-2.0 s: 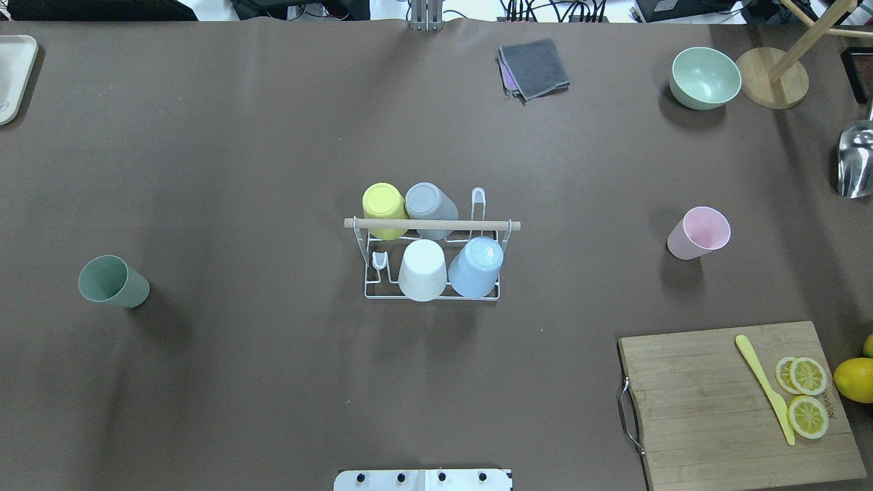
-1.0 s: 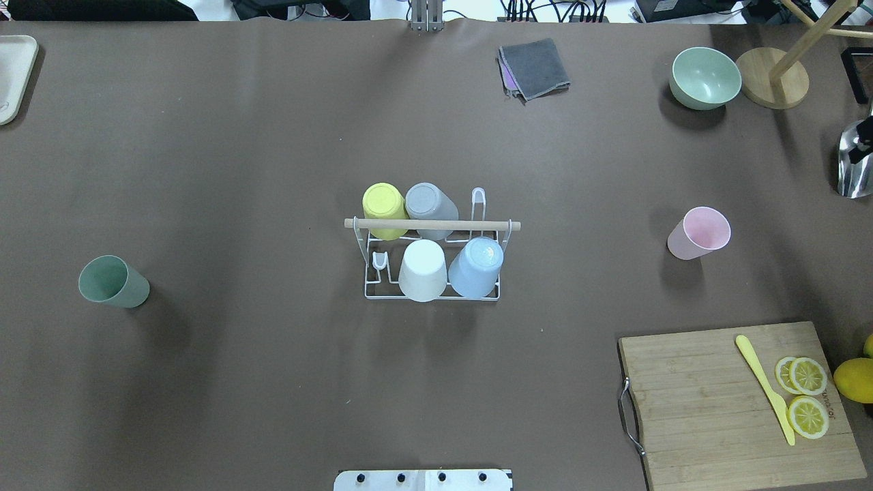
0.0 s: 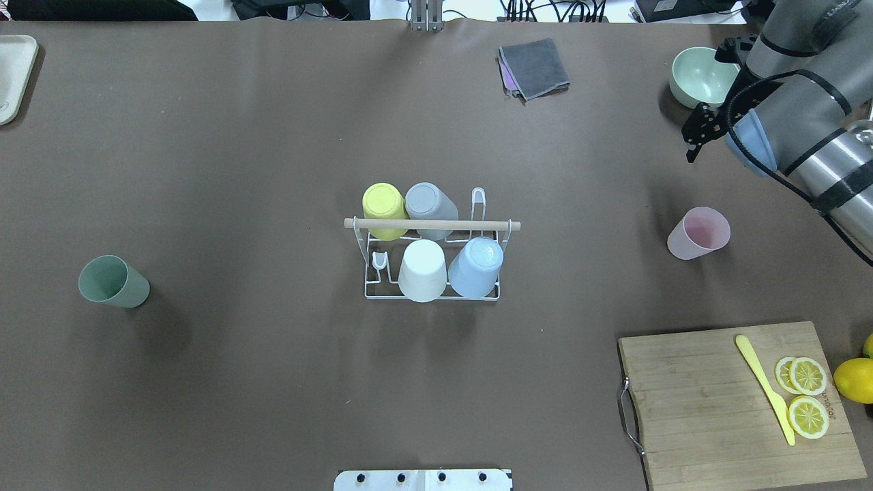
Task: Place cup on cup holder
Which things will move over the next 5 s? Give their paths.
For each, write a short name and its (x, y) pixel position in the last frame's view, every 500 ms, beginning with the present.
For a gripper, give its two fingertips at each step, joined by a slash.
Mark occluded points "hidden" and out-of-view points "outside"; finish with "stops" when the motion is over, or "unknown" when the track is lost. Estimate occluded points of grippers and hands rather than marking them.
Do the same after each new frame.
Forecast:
robot's left gripper: outside outside outside/(19, 32) (8, 96)/(73, 98) (34, 137)/(97, 139) (61, 165)/(120, 166) (72, 213)/(129, 217) (82, 242)/(136, 250) (87, 263)/(140, 273) (87, 284)/(139, 294) (94, 301)/(141, 311)
robot's right gripper: (690, 160)/(742, 162) (674, 173)/(725, 171) (667, 189)/(716, 185) (673, 200)/(723, 197) (666, 209)/(715, 212) (665, 216)/(713, 220) (665, 224)/(713, 227) (668, 231)/(715, 234) (668, 236)/(714, 239) (668, 243)/(710, 246) (672, 233)/(709, 236)

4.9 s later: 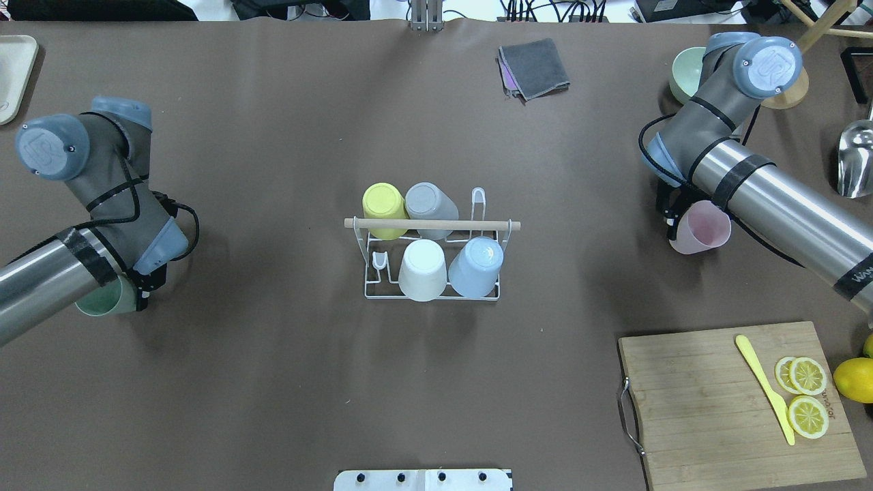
green cup: (111, 291) (107, 297) (99, 254) (96, 209) (121, 156) (145, 103) (161, 73) (180, 54) (256, 89) (325, 153) (357, 209)
pink cup: (700, 228) (702, 185) (697, 149) (694, 116) (702, 105) (710, 93) (695, 88) (670, 85) (614, 88) (558, 105) (518, 119)
robot's left gripper: (92, 298)/(141, 308) (98, 310)/(136, 318) (92, 284)/(131, 289) (94, 215)/(131, 216) (126, 152)/(161, 153) (158, 98)/(188, 95) (155, 43)/(184, 44) (190, 39)/(218, 45) (258, 68)/(289, 78) (327, 132)/(362, 146) (357, 195)/(393, 210)
robot's right gripper: (672, 239)/(709, 242) (672, 194)/(708, 196) (677, 146)/(703, 146) (666, 119)/(680, 119) (670, 112)/(665, 109) (701, 101)/(674, 91) (714, 89)/(681, 64) (672, 101)/(645, 67) (616, 104)/(592, 67) (556, 124)/(533, 87) (511, 141)/(490, 104)

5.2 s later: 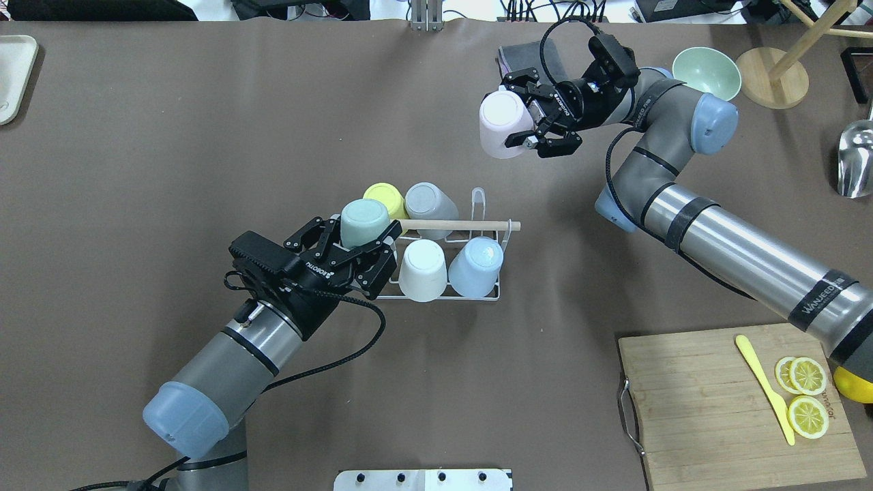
green cup: (366, 229) (371, 241) (372, 248) (374, 269) stops
pink cup: (505, 124) (493, 145) (481, 169) (479, 183) (479, 205) stops
robot's left gripper: (362, 207)/(398, 223) (366, 220)/(403, 236) (367, 220)/(403, 235) (358, 217)/(407, 240) (356, 216)/(408, 240) (323, 157)/(378, 178) (254, 75)/(310, 93) (173, 79)/(224, 93) (82, 129)/(130, 136) outside/(30, 175) outside
robot's right gripper: (505, 144)/(484, 107) (493, 164)/(471, 128) (480, 188)/(457, 152) (484, 196)/(457, 156) (489, 179)/(459, 131) (510, 105)/(476, 74) (526, 11)/(499, 47) (544, 22)/(555, 80) (598, 116)/(635, 150) (641, 180)/(688, 196) (713, 194)/(762, 190)

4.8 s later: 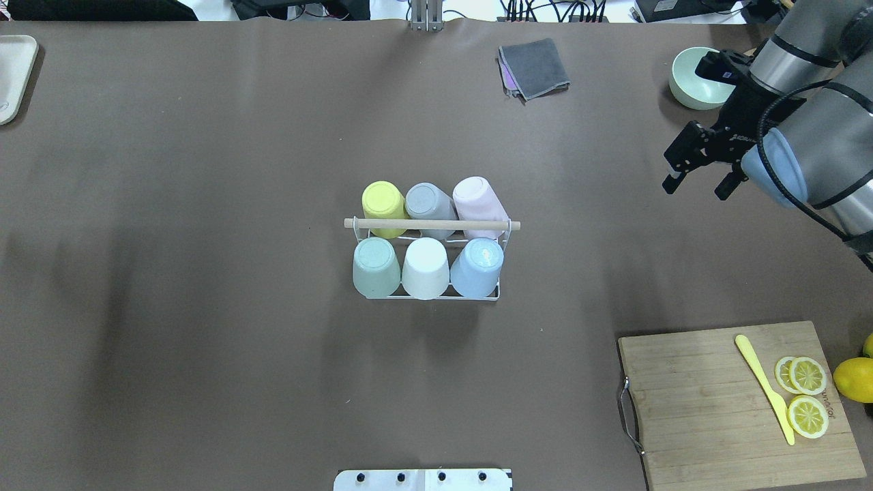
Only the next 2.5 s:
robot's right gripper: (667, 193)/(715, 198) (763, 190)/(814, 182) (838, 185)/outside outside outside outside

